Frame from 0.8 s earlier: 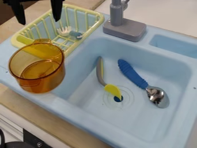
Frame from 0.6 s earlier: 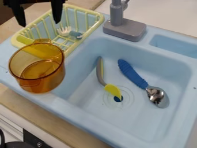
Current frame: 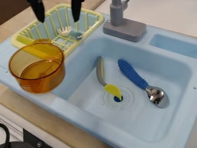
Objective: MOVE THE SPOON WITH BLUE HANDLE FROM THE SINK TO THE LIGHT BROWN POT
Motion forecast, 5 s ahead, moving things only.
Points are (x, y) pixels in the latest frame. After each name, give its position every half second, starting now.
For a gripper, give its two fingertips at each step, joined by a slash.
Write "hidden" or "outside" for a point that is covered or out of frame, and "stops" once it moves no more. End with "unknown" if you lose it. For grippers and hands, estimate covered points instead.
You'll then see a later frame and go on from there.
spoon with blue handle: (144, 84) (144, 84) (144, 84) (144, 84) (144, 84) (144, 84) (144, 84) (144, 84) (143, 85) (141, 84) (141, 80)
black robot gripper: (42, 22)/(76, 22) (71, 35)/(105, 36) (95, 50)/(130, 49) (115, 64)/(148, 59) (120, 72)/(151, 66) (123, 78)/(152, 75) (122, 86)/(150, 84) (123, 86)/(149, 84) (128, 87)/(147, 85) (132, 85)/(143, 83) (137, 79)/(144, 78)

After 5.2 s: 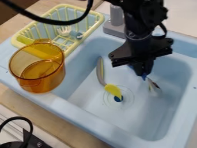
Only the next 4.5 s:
spoon with blue handle: (144, 76) (146, 69) (128, 53) (89, 30) (54, 25) (35, 31) (30, 38) (32, 44) (33, 48) (34, 58)
black robot gripper: (140, 76)/(147, 74) (141, 68)/(149, 66) (123, 49)/(131, 48) (84, 27)/(92, 26) (49, 22)/(57, 21) (29, 28)/(38, 26) (24, 35)/(33, 34) (27, 40)/(35, 39) (26, 44)/(35, 42) (10, 49)/(37, 41)

